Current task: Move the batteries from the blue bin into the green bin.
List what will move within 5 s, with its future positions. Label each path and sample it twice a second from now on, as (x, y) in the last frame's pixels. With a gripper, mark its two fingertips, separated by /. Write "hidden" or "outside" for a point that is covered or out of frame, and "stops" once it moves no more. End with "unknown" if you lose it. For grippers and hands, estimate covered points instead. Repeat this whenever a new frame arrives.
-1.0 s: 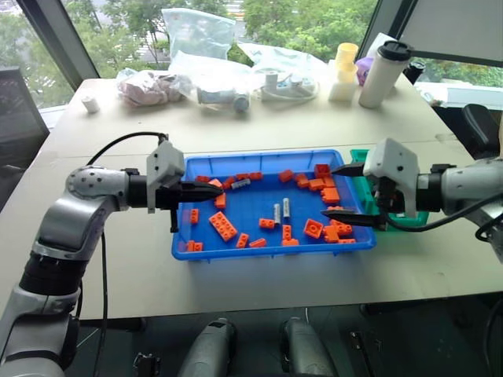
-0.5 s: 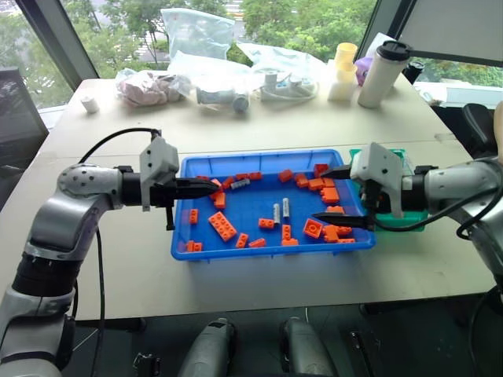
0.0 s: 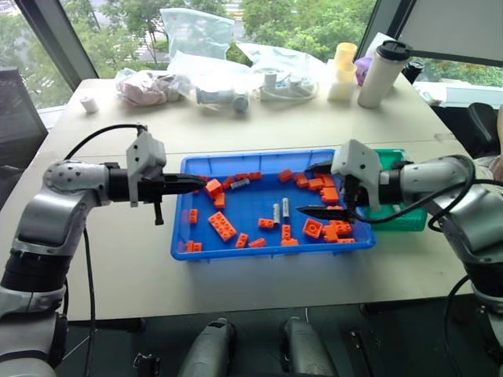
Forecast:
grey battery: (240, 184) (236, 184) (231, 184) (265, 168) (310, 148) (356, 147) (365, 196) hidden hidden hidden hidden
grey battery: (277, 214) (272, 213) (268, 213) (267, 212) (268, 212) (268, 211) (271, 211) (274, 212) (272, 212) (271, 212) (291, 205)
left gripper: (207, 182)/(205, 185) (200, 183)/(198, 185) (193, 183)/(192, 185) (202, 184)/(200, 186) (212, 186)/(211, 188) (225, 187)/(223, 189) (231, 184)/(229, 186) (230, 186)/(229, 188) (226, 187)/(225, 189) stops
right gripper: (303, 169)/(295, 208) (266, 175)/(261, 208) (229, 181)/(226, 208) (263, 165)/(262, 185) (307, 146)/(306, 157) (357, 137)/(350, 147) (361, 163)/(336, 181) (283, 184)/(267, 209) (277, 188)/(268, 215) (271, 193)/(268, 221) (290, 194)/(287, 215)

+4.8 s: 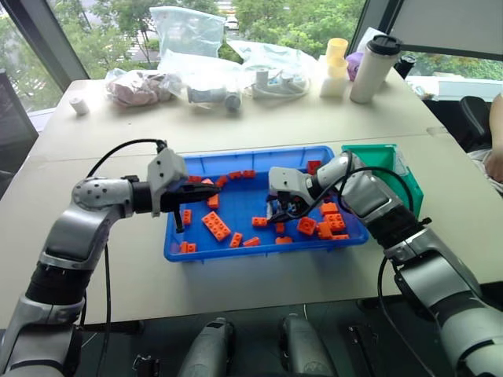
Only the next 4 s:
grey battery: (270, 210) (324, 196) (378, 182) (381, 192) hidden hidden (376, 198) (373, 197) (371, 203)
grey battery: (280, 206) (280, 206) (280, 206) (281, 206) (281, 205) (281, 205) (300, 170) (371, 172) (374, 192)
left gripper: (221, 188)/(219, 191) (227, 186)/(226, 188) (234, 183)/(232, 186) (233, 183)/(232, 186) (229, 186)/(228, 189) (226, 185)/(225, 188) (226, 185)/(225, 188) (231, 187)/(229, 189) (232, 188)/(231, 191)
right gripper: (267, 200)/(267, 221) (325, 186)/(318, 205) (384, 172)/(369, 190) (341, 160)/(322, 186) (289, 172)/(275, 198) (275, 186)/(267, 211) (297, 163)/(293, 176) (373, 159)/(363, 178) (377, 154)/(355, 183)

